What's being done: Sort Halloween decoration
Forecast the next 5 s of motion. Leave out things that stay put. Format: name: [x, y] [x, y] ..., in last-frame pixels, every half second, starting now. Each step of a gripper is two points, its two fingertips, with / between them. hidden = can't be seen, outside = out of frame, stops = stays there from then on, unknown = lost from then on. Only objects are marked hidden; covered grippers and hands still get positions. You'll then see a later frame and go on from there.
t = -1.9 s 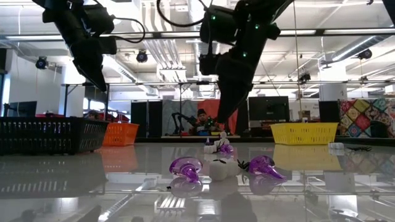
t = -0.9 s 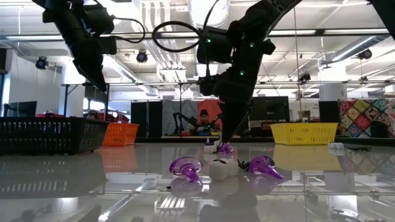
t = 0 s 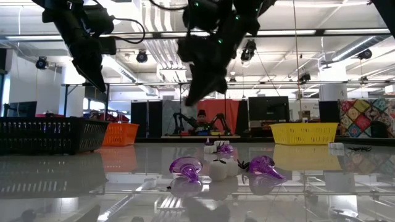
white plastic vampire teeth: [186, 102] [160, 81] [134, 61] [107, 41] [84, 72] [73, 94] hidden hidden hidden hidden hidden
robot's left gripper: [103, 91]/[103, 89] [105, 90]/[105, 89] [105, 90]/[105, 89] [105, 90]/[105, 89] [105, 90]/[105, 89] [105, 90]/[105, 89] [105, 90]/[105, 89] [98, 91]/[97, 89] [96, 83]/[93, 80] [85, 73]/[80, 67] [84, 68]/[80, 62]
robot's right gripper: [188, 106]/[188, 106] [147, 69]/[147, 69] [128, 39]/[128, 39] [111, 38]/[111, 38] [80, 69]/[80, 69] [78, 94]/[78, 94] [82, 100]/[87, 104] [108, 90]/[116, 96] [193, 87]/[197, 89] [232, 90]/[235, 90] [287, 73]/[292, 72]

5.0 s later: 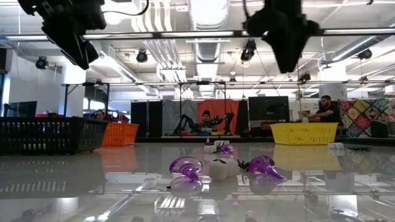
robot's left gripper: [84, 68]/[80, 62] [71, 65]/[66, 58] [5, 56]/outside outside outside outside outside outside outside outside outside
robot's right gripper: [287, 73]/[292, 72] [317, 81]/[323, 80] [317, 81]/[324, 80] [313, 81]/[319, 80] [310, 81]/[316, 81] [289, 79]/[296, 80] [286, 78]/[294, 80] stops

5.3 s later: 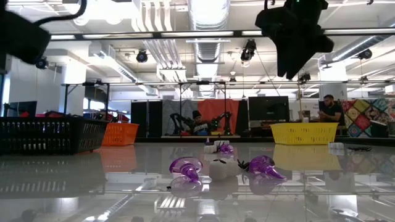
translucent purple plastic toy: hidden [78, 55] [127, 35] hidden hidden hidden hidden hidden hidden hidden hidden
robot's left gripper: outside [80, 51]/[80, 51] [126, 33]/[126, 33] [161, 8]/[161, 8] outside outside outside outside stops
robot's right gripper: [283, 77]/[289, 79] [242, 53]/[247, 60] [210, 23]/[214, 33] outside outside outside outside outside outside stops

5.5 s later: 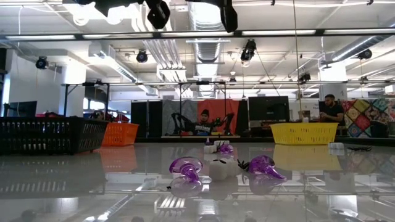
translucent purple plastic toy: hidden hidden [253, 79] [285, 102] [300, 113] hidden hidden hidden hidden hidden hidden
robot's left gripper: outside outside [153, 7]/[151, 2] [152, 27]/[151, 22] [152, 42]/[152, 39] [151, 47]/[152, 44] [138, 60]/[139, 58] [116, 69]/[116, 66] [103, 70]/[103, 67] [42, 81]/[39, 76] outside
robot's right gripper: outside [207, 43]/[208, 44] [256, 84]/[257, 84] [288, 106]/[289, 106] [307, 122]/[309, 122] [300, 124]/[306, 123] [275, 110]/[282, 111] [252, 94]/[258, 98] [245, 90]/[251, 94] stops

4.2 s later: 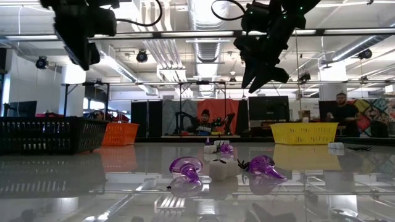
robot's left gripper: [84, 69]/[82, 65] [12, 88]/[8, 82] outside outside outside outside outside outside [18, 107]/[18, 107] [44, 118]/[45, 117] [54, 116]/[55, 115]
robot's right gripper: [244, 89]/[250, 93] [243, 88]/[250, 93] [248, 90]/[254, 95] [259, 94]/[264, 98] [259, 94]/[264, 98] [258, 93]/[263, 97] [258, 92]/[263, 96] [258, 92]/[263, 96] [257, 92]/[262, 96] [265, 94]/[271, 98] [269, 93]/[275, 97]

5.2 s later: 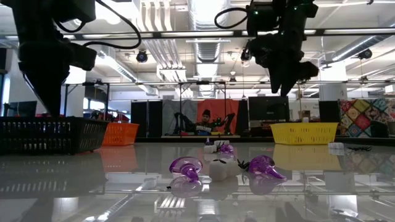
robot's left gripper: [55, 116]/[56, 115] [59, 116]/[59, 116] [63, 112]/[61, 112] [72, 94]/[72, 93] [85, 72]/[85, 68] [85, 72]/[85, 68] [85, 72]/[85, 69] [84, 73]/[85, 70] [84, 73]/[85, 70] [84, 70]/[84, 67] [83, 64]/[82, 61]
robot's right gripper: [276, 94]/[283, 97] [282, 93]/[289, 97] [372, 74]/[376, 80] outside outside outside outside outside outside outside [334, 101]/[334, 101]

